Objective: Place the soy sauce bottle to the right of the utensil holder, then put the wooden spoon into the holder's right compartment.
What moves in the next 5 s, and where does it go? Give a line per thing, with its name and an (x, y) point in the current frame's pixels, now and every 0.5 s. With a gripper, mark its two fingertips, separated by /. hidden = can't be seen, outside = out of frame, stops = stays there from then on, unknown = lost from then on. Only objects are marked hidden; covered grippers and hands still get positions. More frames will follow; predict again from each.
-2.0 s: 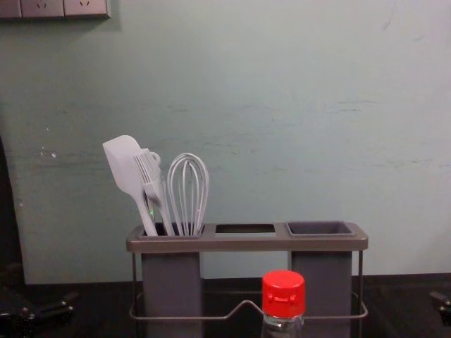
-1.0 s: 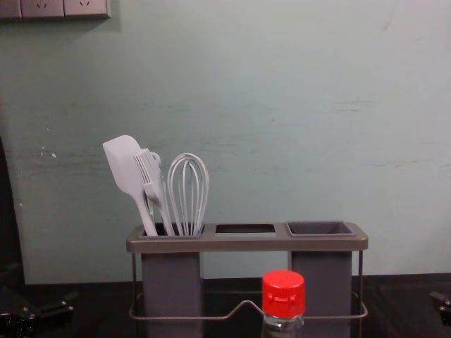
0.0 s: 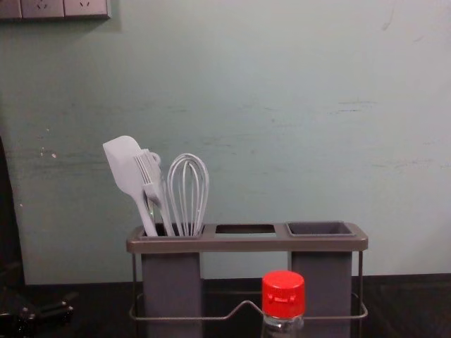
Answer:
soy sauce bottle with red cap: (283, 332) (283, 332) (283, 332) (283, 332) (283, 332) (283, 332) (283, 332) (285, 331) (318, 292) (342, 173) (339, 142)
robot's right gripper: outside outside (380, 333)/(407, 287) (300, 335)/(337, 285) (259, 327)/(301, 282) (250, 323)/(293, 279) (257, 313)/(286, 285) (265, 307)/(282, 290) (302, 229)/(318, 215) (333, 93)/(349, 85) (331, 55)/(347, 51)

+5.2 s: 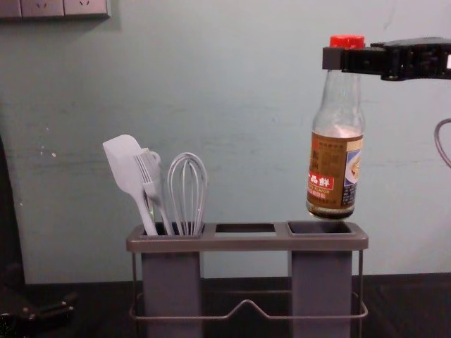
soy sauce bottle with red cap: (338, 130) (373, 140) (408, 150) (420, 188) (416, 244) (409, 275) (401, 287) (398, 290) (395, 290) stops
robot's right gripper: (328, 60)/(344, 55) (343, 61)/(359, 57) (401, 61)/(417, 58) (417, 126)/(434, 122) (409, 187)/(426, 181) (399, 222)/(415, 214) (393, 231)/(409, 223) (388, 237)/(404, 229) (385, 241)/(401, 232) (379, 245)/(406, 231) (374, 249)/(414, 228)

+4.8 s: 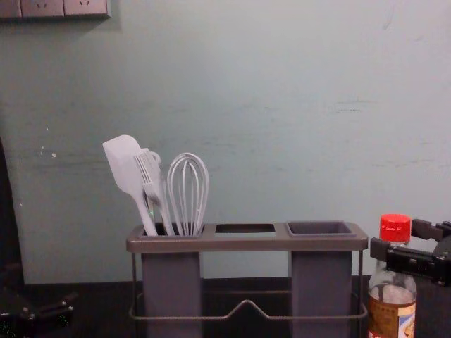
robot's right gripper: (374, 248)/(412, 228) (378, 238)/(419, 216) (402, 159)/(446, 141) (337, 162)/(380, 126) (247, 308)/(293, 252) outside outside outside outside outside outside

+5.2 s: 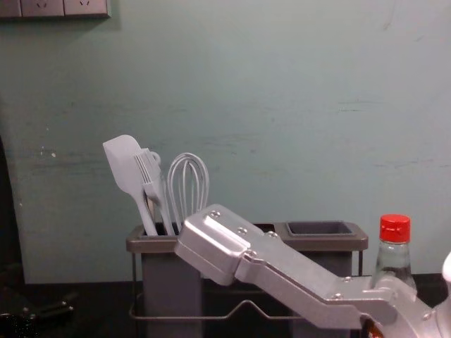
wooden spoon: hidden hidden hidden hidden hidden hidden (312, 112) (308, 106) (305, 100) (300, 113) (300, 127)
robot's right gripper: outside outside outside outside outside/(216, 304) (229, 143)/(274, 120) (269, 51)/(320, 43) (277, 45)/(325, 37) (271, 57)/(317, 46) (264, 74)/(308, 61) (263, 90)/(306, 76)

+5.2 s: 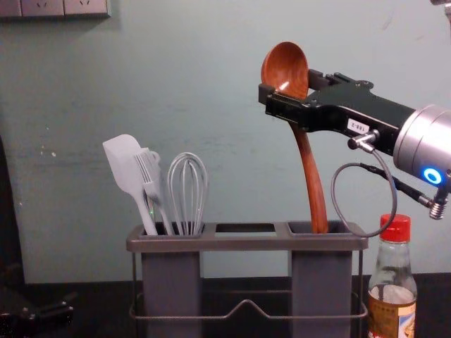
wooden spoon: (300, 132) (305, 155) (309, 175) (312, 186) (314, 198) (314, 214) (311, 227) (308, 234) (304, 235) stops
robot's right gripper: (264, 93)/(306, 78) (269, 117)/(311, 101) (274, 137)/(316, 121) (283, 150)/(325, 133) (292, 161)/(334, 143) (292, 179)/(334, 161) (288, 186)/(329, 167) (285, 187)/(335, 165) (285, 179)/(337, 153) (310, 136)/(368, 107) (382, 155)/(446, 123)

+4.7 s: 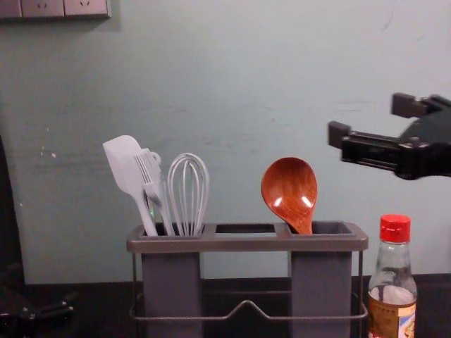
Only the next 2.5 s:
robot's right gripper: (333, 134)/(394, 104) (410, 181)/outside (436, 278)/outside (426, 324)/outside (428, 331)/outside (428, 331)/outside

